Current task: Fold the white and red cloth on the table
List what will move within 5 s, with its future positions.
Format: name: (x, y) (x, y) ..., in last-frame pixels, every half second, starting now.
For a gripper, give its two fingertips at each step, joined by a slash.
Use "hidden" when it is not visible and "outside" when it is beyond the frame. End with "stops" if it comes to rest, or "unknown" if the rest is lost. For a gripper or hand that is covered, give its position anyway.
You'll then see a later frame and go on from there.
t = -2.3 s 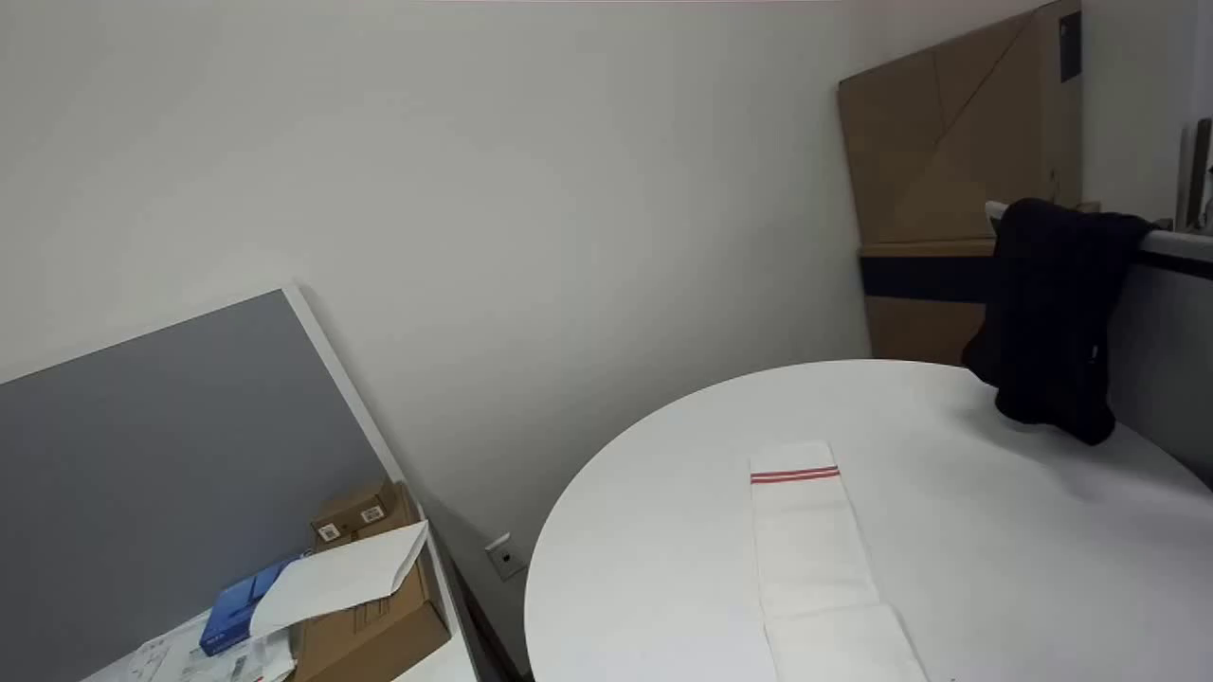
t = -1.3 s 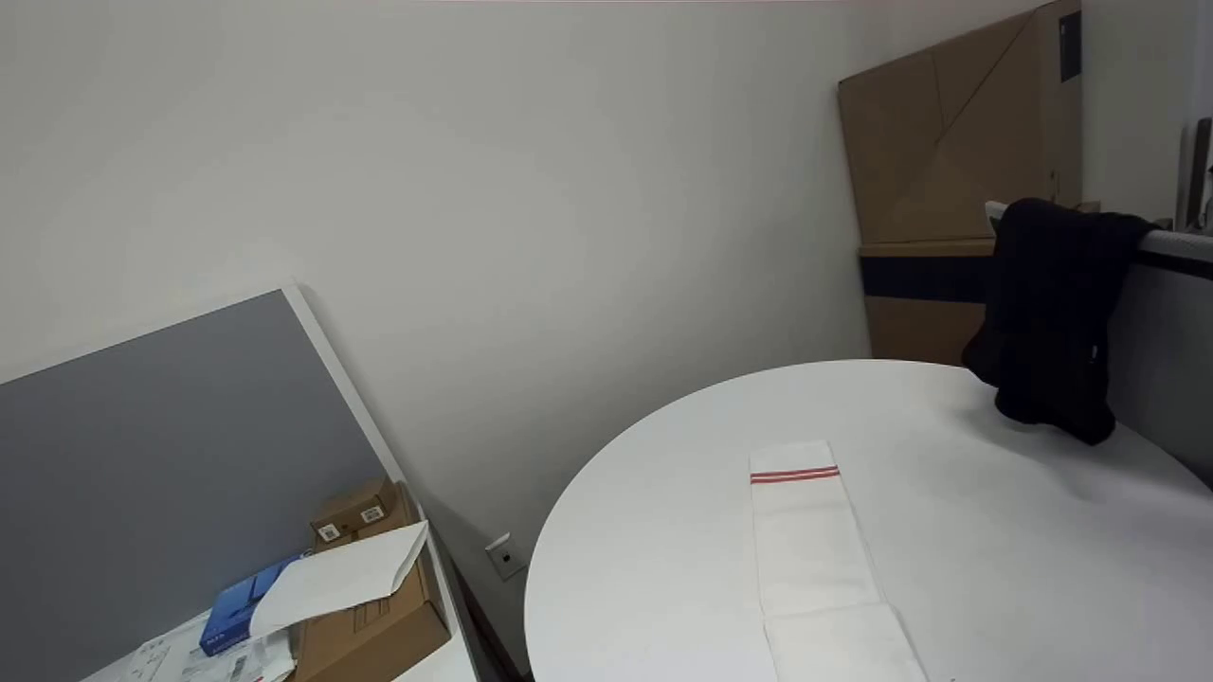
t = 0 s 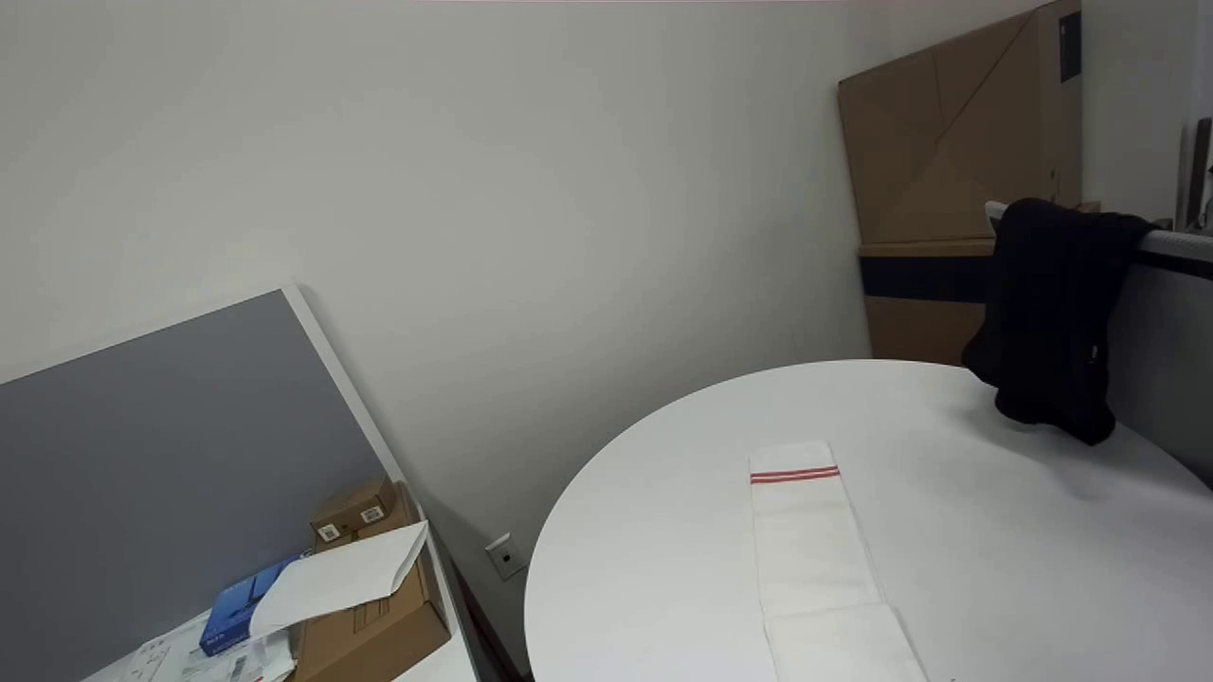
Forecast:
gripper: outside outside/(1211, 346) (1150, 368)/(1091, 420) (1075, 429)/(1034, 484) (1067, 458)/(1030, 516) (1035, 479)/(998, 535) (880, 583)/(845, 650) (862, 658)/outside outside outside outside

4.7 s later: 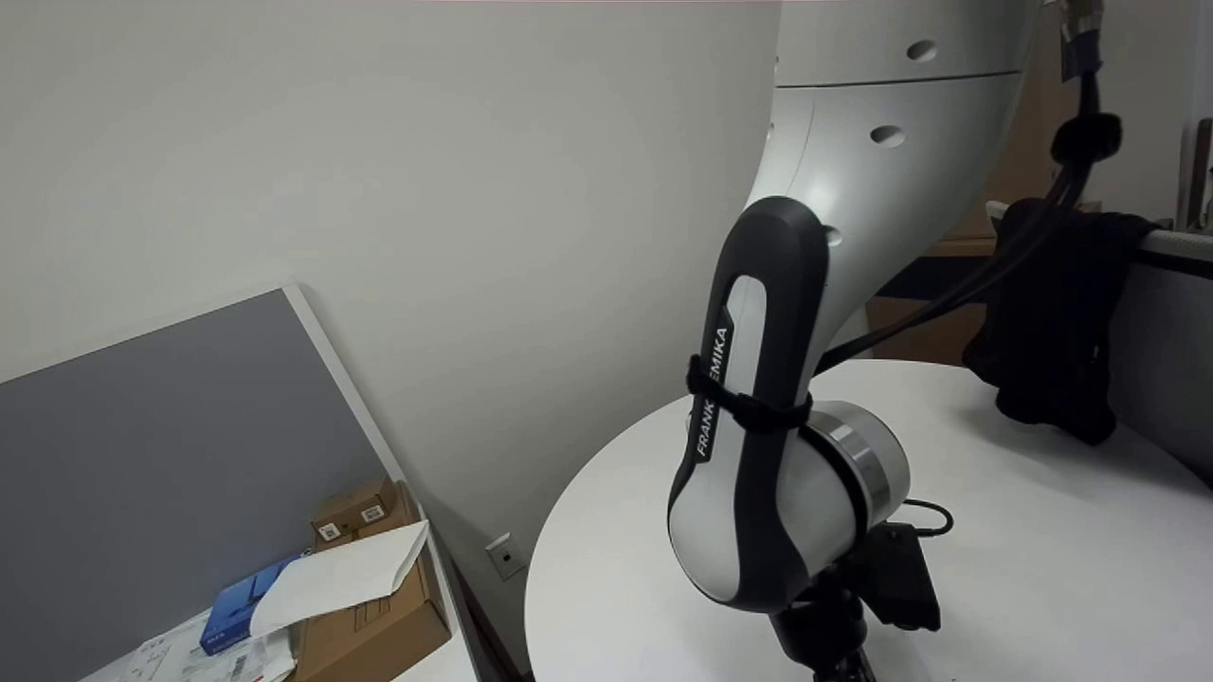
white cloth with red stripes: (824, 585) (824, 585) (831, 593) (846, 610) (848, 617) (865, 631) (868, 564) (788, 412) (790, 470) (801, 463) (804, 450)
gripper: outside outside outside (835, 645)/(836, 650) (845, 666)/(847, 673) outside (786, 397)/(788, 401) (707, 250)/(708, 252) (727, 309)/(727, 310) (769, 298)/(769, 299) (776, 273)/(777, 275)

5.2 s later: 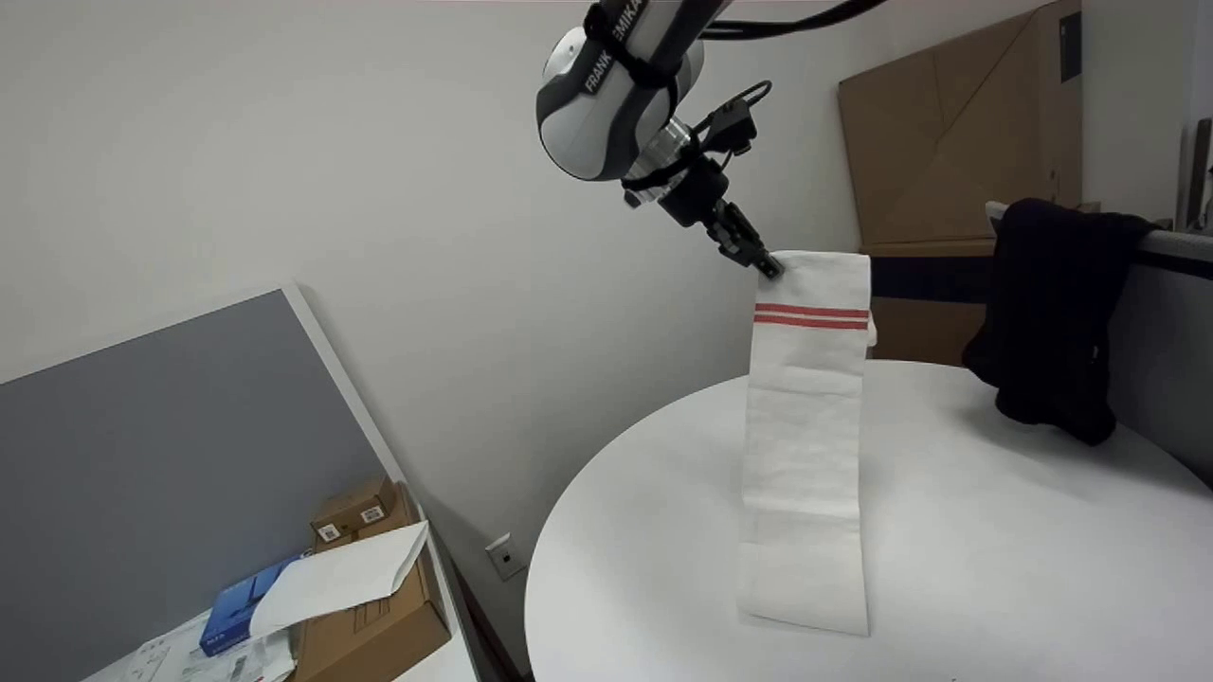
white cloth with red stripes: (806, 445) (812, 458) (801, 453) (788, 441) (774, 449) (752, 464) (755, 473) (790, 490) (825, 507) (839, 511) (825, 497)
gripper: (779, 273)/(779, 274) (795, 308)/(795, 310) (774, 297)/(773, 299) (749, 286)/(749, 288) (739, 303)/(739, 305) (681, 336)/(681, 338) (685, 352)/(685, 353) (741, 391)/(741, 392) (820, 440)/(821, 441) (854, 462)/(855, 462) (827, 401)/(828, 402)

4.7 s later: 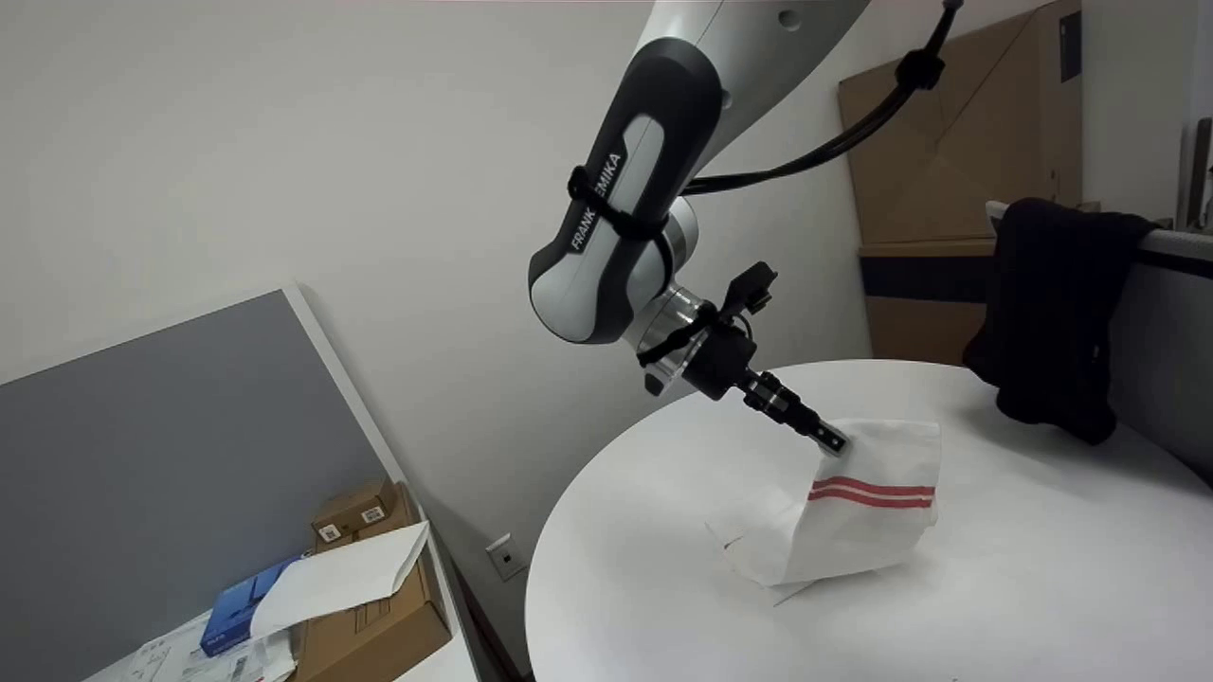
white cloth with red stripes: (841, 511) (819, 491) (817, 499) (814, 507) (793, 507) (763, 501) (771, 512) (781, 527) (782, 535) stops
gripper: (846, 448)/(847, 449) (818, 391)/(818, 392) (806, 407)/(806, 408) (804, 418)/(804, 419) (763, 431)/(763, 433) (698, 396)/(697, 397) (744, 425)/(744, 427) (778, 471)/(778, 473) (779, 501)/(779, 502) (772, 531)/(772, 534) (773, 540)/(768, 561)

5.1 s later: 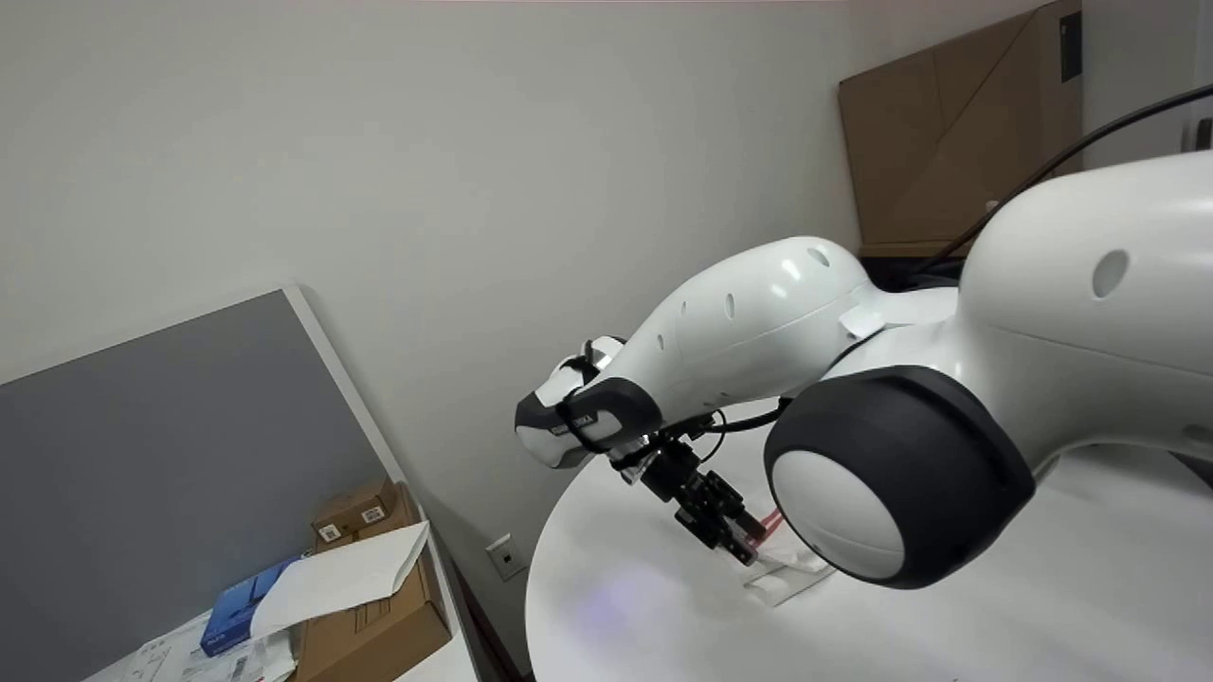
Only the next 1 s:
gripper: (766, 537)/(759, 562) (706, 467)/(686, 495) (681, 392)/(650, 422)

